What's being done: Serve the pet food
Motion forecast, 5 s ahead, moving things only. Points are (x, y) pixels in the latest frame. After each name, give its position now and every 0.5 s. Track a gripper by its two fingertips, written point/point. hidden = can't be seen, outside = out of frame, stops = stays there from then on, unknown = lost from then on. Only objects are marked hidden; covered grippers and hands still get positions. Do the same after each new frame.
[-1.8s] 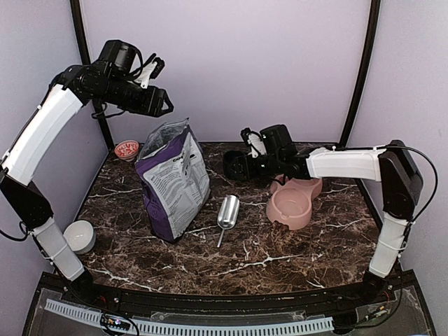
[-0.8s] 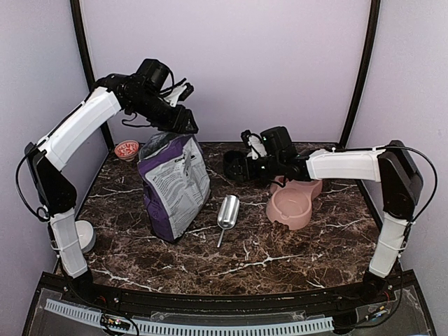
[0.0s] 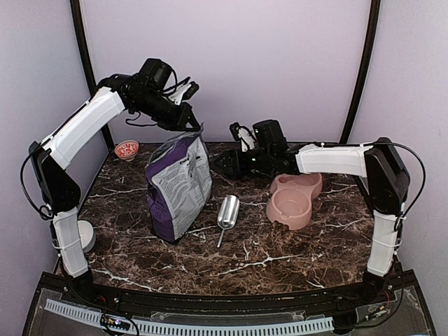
robot's left gripper: (198, 130)/(200, 130) (189, 116)/(199, 118) (186, 129)/(198, 133) (195, 142)/(202, 145) (199, 143)/(200, 143) stops
robot's right gripper: (215, 163)/(232, 160) (214, 162)/(230, 158) (214, 162)/(230, 159) (213, 160)/(230, 157) (208, 156)/(223, 154) (201, 156)/(215, 152) (206, 156)/(218, 151) (222, 167)/(223, 159) (220, 161)/(219, 155) (218, 164)/(219, 158) (215, 164)/(215, 163)

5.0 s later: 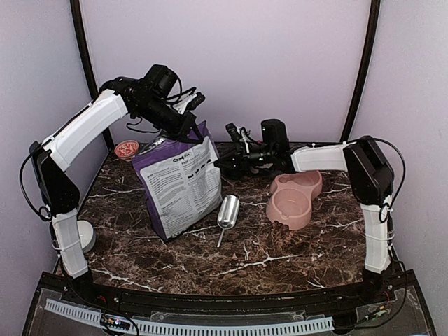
purple and white pet food bag: (179, 181) (179, 181) (179, 181) (180, 181) (180, 181) (180, 180) (177, 178) (168, 173) (158, 170) (153, 169) (153, 169)
robot's left gripper: (202, 142)/(202, 142) (200, 141)/(201, 141) (196, 139)/(196, 139) (173, 103)/(184, 104) (163, 120)/(177, 125) (177, 141)/(183, 144) (169, 135)/(170, 135) (154, 127)/(155, 128) (153, 127)/(155, 128) (143, 118)/(144, 118) (131, 127)/(133, 127)
robot's right gripper: (215, 164)/(215, 162) (216, 164)/(216, 164) (215, 162)/(215, 162) (218, 165)/(218, 161) (222, 160)/(225, 150) (230, 162)/(233, 152) (233, 155)/(239, 146) (232, 152)/(240, 144) (225, 163)/(235, 156) (229, 168)/(240, 162) (227, 166)/(239, 161)

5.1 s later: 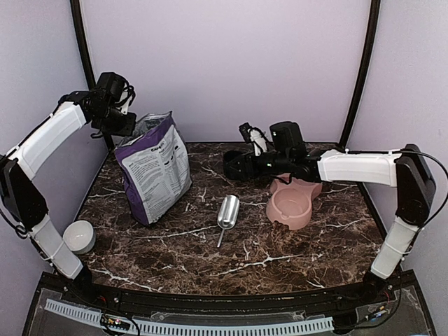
metal scoop: (227, 216) (227, 216) (227, 216) (227, 216) (227, 216) (227, 216) (227, 216) (228, 216) (232, 205) (240, 180) (251, 142)
robot's left gripper: (128, 130)/(132, 131) (122, 128)/(135, 129) (118, 126)/(138, 128) (114, 118)/(139, 120) (117, 105)/(141, 107) (155, 95)/(174, 103) (190, 126)/(204, 138) (202, 164)/(213, 174) (205, 173)/(215, 181) (208, 159)/(221, 166) (227, 152)/(239, 156)
robot's right gripper: (227, 167)/(239, 162) (226, 167)/(238, 163) (225, 169)/(237, 165) (223, 167)/(238, 163) (225, 179)/(241, 174) (231, 188)/(245, 181) (235, 206)/(248, 203) (232, 212)/(241, 211) (232, 209)/(233, 209) (247, 171)/(248, 171) (260, 137)/(261, 137)

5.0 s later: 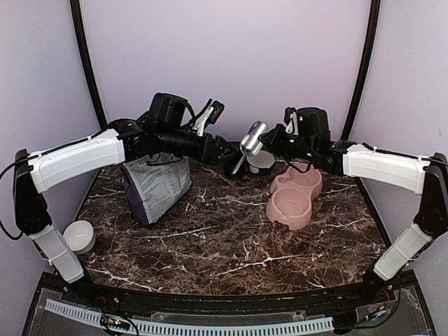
metal scoop: (251, 143) (253, 136) (257, 134) (260, 154) (260, 167) (259, 174) (258, 180) (257, 180) (258, 174) (259, 145) (257, 137)
robot's left gripper: (225, 151)/(237, 155) (240, 162)/(245, 164) (243, 162)/(246, 163) (236, 183)/(238, 185) (234, 189)/(235, 191) (232, 194)/(233, 196) (231, 198)/(231, 200) (229, 202)/(229, 204) (221, 174)/(230, 195) (222, 147)/(231, 162) (233, 136)/(235, 147)
robot's right gripper: (260, 138)/(261, 138) (261, 130)/(261, 131) (257, 134)/(271, 143) (267, 183)/(282, 175) (266, 187)/(272, 177) (267, 176)/(271, 168) (267, 173)/(268, 171) (266, 179)/(267, 178) (268, 168)/(269, 167) (274, 140)/(275, 140) (272, 133)/(272, 132)

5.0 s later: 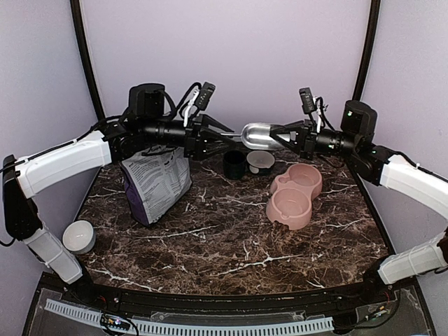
metal scoop: (257, 136) (255, 136) (253, 136) (253, 136) (253, 136) (253, 136) (253, 136) (251, 140) (249, 147) (248, 148) (245, 150)
robot's left gripper: (233, 135)/(235, 146) (234, 132)/(235, 138) (236, 135)/(237, 139) (236, 135)/(237, 139) (235, 134)/(237, 137) (235, 133)/(237, 136) (235, 133)/(236, 135) (234, 137)/(235, 139) (232, 144)/(233, 146) (230, 146)/(231, 148) (227, 147)/(228, 149)
robot's right gripper: (271, 133)/(272, 132) (268, 134)/(269, 133) (266, 135)/(267, 134) (266, 135)/(266, 134) (266, 135)/(266, 134) (266, 135)/(266, 134) (266, 135)/(266, 135) (265, 138)/(268, 135) (277, 149)/(286, 146) (282, 162)/(295, 160) (293, 175)/(311, 176)

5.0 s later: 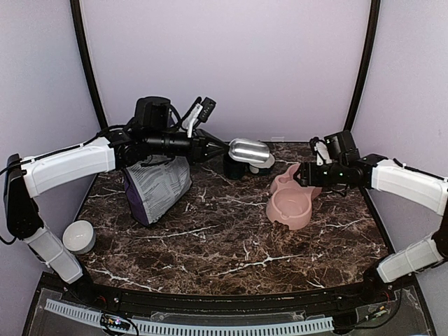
metal scoop: (244, 150) (242, 151) (239, 151) (238, 151) (234, 146) (223, 137) (179, 114) (141, 97) (137, 112) (136, 126) (142, 131)
pink double pet bowl: (294, 197) (294, 197) (293, 194) (286, 201) (267, 208) (251, 215) stops
robot's left gripper: (227, 147)/(228, 149) (224, 148)/(226, 149) (221, 148)/(223, 150) (221, 149)/(222, 150) (218, 144)/(219, 145) (210, 135)/(212, 136) (171, 99)/(173, 101) (124, 96)/(127, 97) (112, 111)/(115, 112) (125, 127)/(128, 128) (130, 131)/(133, 132)
robot's right gripper: (295, 176)/(313, 177) (302, 188)/(318, 194) (306, 202)/(310, 203) (300, 209)/(303, 209) (276, 223)/(280, 222) (269, 221)/(273, 219) (251, 195)/(266, 191) (200, 121)/(215, 126) (166, 120)/(181, 128) (156, 120)/(172, 128) (160, 126)/(171, 132)

